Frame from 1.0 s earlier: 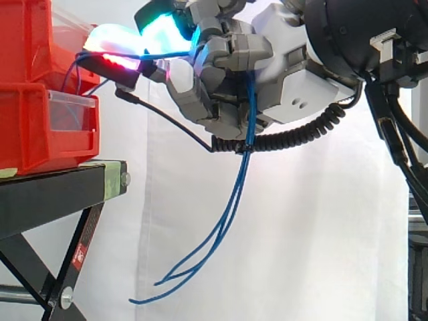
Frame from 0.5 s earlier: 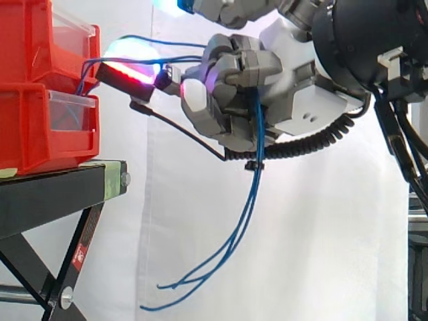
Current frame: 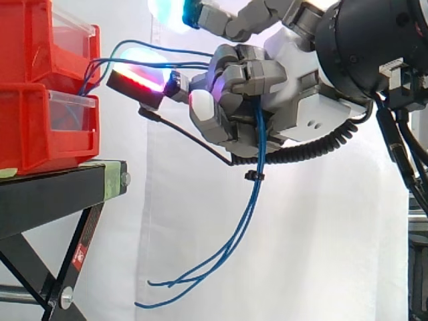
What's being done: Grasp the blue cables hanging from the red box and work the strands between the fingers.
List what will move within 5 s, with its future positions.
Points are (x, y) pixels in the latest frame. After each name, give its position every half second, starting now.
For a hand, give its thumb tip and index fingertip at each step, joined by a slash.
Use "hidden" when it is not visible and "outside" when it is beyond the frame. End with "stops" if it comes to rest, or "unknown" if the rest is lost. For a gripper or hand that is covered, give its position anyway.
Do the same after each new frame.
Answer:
blue cable bundle: (197, 158) (197, 157) (195, 149) (194, 140) (194, 132) (195, 126) (197, 128) stops
five-fingered robot hand: (154, 7)/(120, 56) (151, 13)/(125, 54) (148, 8)/(129, 43) (146, 2)/(132, 33) (138, 0)/(132, 26) (130, 0)/(130, 20) (132, 0)/(129, 20) (133, 0)/(130, 20) (134, 0)/(129, 19) (132, 0)/(128, 21) (124, 0)/(119, 19)

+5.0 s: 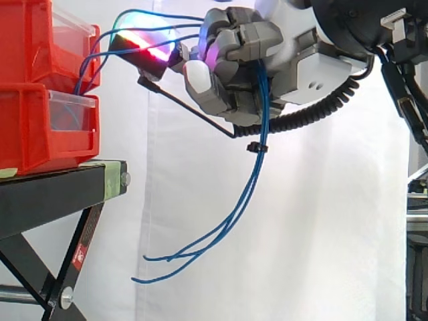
blue cable bundle: (195, 130) (195, 130) (196, 132) (198, 135) (197, 138) (194, 139) (186, 136) (177, 132) stops
five-fingered robot hand: (124, 0)/(119, 19) (122, 0)/(121, 23) (116, 1)/(118, 28) (110, 3)/(114, 33) (96, 6)/(105, 38) (86, 7)/(99, 39) (83, 3)/(92, 32) (82, 0)/(86, 23) stops

